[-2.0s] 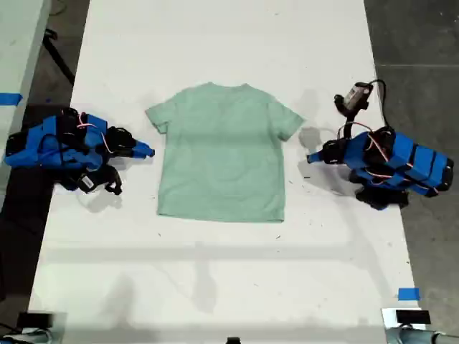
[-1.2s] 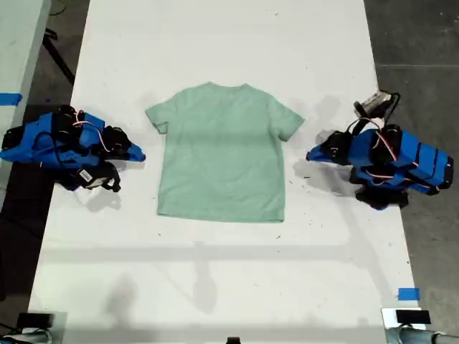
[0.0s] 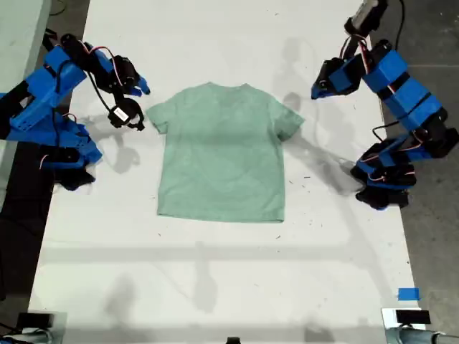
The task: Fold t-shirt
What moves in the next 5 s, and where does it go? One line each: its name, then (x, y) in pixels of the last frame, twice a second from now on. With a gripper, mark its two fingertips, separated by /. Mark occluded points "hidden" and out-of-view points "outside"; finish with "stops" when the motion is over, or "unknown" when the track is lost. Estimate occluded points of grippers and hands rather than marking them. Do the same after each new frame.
mint green t-shirt: (222, 150) (222, 150) (222, 150) (224, 150) (230, 149) (234, 148) (231, 150) stops
robot's left gripper: (143, 94)/(146, 93) (143, 94)/(155, 90) (143, 94)/(155, 90) (143, 95)/(155, 91) (143, 95)/(155, 92) (143, 95)/(155, 92) (142, 96)/(154, 93) (142, 97)/(154, 94) (143, 97)/(155, 94) (152, 103)/(165, 100) (161, 105)/(174, 103)
robot's right gripper: (316, 95)/(315, 95) (323, 92)/(305, 87) (320, 105)/(302, 102) (310, 118)/(293, 116) (305, 119)/(304, 119) (309, 105)/(308, 105) (267, 105)/(266, 105) (245, 123)/(243, 123) (255, 108)/(240, 107) (271, 108)/(259, 107) (273, 112)/(262, 112)

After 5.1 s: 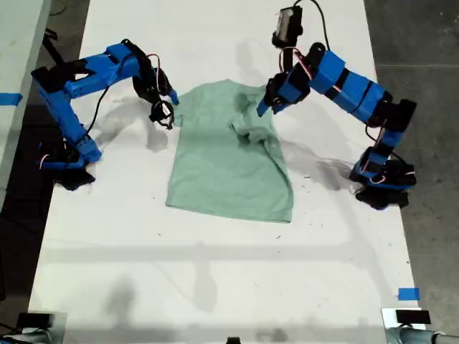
mint green t-shirt: (229, 151) (229, 151) (222, 147) (213, 142) stops
robot's left gripper: (163, 106)/(175, 104) (167, 105)/(170, 104) (160, 95)/(161, 94) (154, 79)/(155, 79) (202, 82)/(202, 82) (220, 98)/(220, 97) (212, 90)/(227, 91) (188, 112)/(204, 117) (179, 135)/(194, 140) (179, 140)/(194, 145) (178, 140)/(193, 145)
robot's right gripper: (273, 111)/(264, 111) (282, 113)/(273, 113) (289, 114)/(280, 114) (290, 116)/(282, 116) (292, 120)/(283, 119) (292, 123)/(283, 122) (293, 125)/(284, 124) (293, 145)/(276, 147) (288, 158)/(272, 161) (281, 169)/(266, 172) (276, 171)/(275, 171)

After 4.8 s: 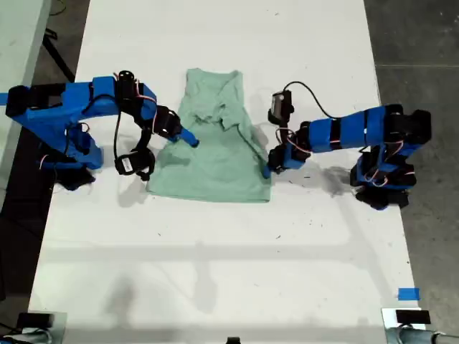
mint green t-shirt: (211, 142) (217, 142) (227, 148) (222, 147) (220, 147) (220, 147) (220, 147) (220, 147) (215, 147) (212, 146) (218, 147)
robot's left gripper: (178, 141)/(193, 145) (177, 141)/(193, 146) (178, 141)/(192, 145) (176, 140)/(191, 144) (175, 140)/(190, 144) (170, 154)/(185, 159) (166, 173)/(182, 177) (167, 180)/(177, 183) (166, 178)/(166, 178) (169, 168)/(169, 168) (195, 184)/(195, 184)
robot's right gripper: (277, 171)/(269, 173) (278, 171)/(277, 171) (284, 168)/(283, 168) (253, 173)/(253, 173) (245, 180)/(231, 183) (256, 168)/(243, 172) (266, 157)/(254, 160) (270, 159)/(258, 161) stops

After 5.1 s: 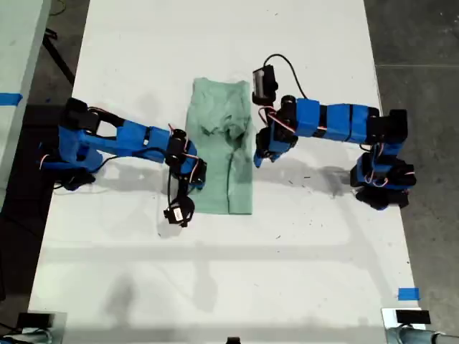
mint green t-shirt: (219, 147) (219, 148) (219, 148) (219, 148) (219, 148) (219, 148) (219, 148) (219, 148) (219, 148) (217, 151) (215, 159)
robot's left gripper: (199, 186)/(199, 187) (206, 185)/(222, 192) (178, 181)/(193, 188) (170, 196)/(183, 203) (177, 204)/(190, 211) (179, 205)/(193, 212) (178, 200)/(193, 207) (176, 200)/(190, 206) (186, 205)/(195, 208) (186, 204)/(187, 204) (179, 213)/(180, 213)
robot's right gripper: (272, 159)/(261, 162) (273, 162)/(262, 164) (271, 163)/(261, 166) (267, 190)/(253, 193) (259, 197)/(243, 202) (252, 205)/(237, 209) (253, 202)/(237, 207) (258, 200)/(242, 206) (255, 206)/(245, 209) (249, 208)/(248, 209) (252, 214)/(250, 215)

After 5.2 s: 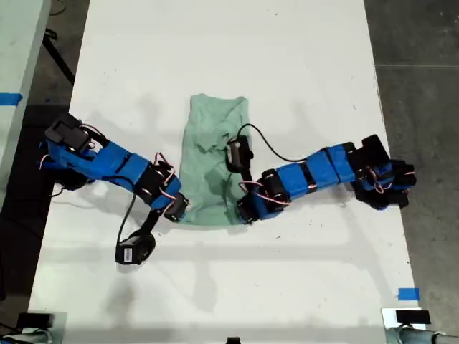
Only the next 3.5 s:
mint green t-shirt: (214, 162) (215, 148) (218, 136) (219, 133) stops
robot's left gripper: (178, 217)/(179, 217) (177, 178)/(178, 178) (183, 124)/(184, 124) (189, 116)/(192, 117) (164, 57)/(183, 55) (148, 75)/(157, 73) (146, 140)/(146, 140) (146, 154)/(148, 154)
robot's right gripper: (248, 218)/(247, 219) (246, 182)/(244, 183) (246, 134)/(244, 134) (248, 121)/(245, 122) (277, 74)/(263, 73) (310, 88)/(304, 86) (313, 148)/(313, 148) (312, 158)/(310, 157)

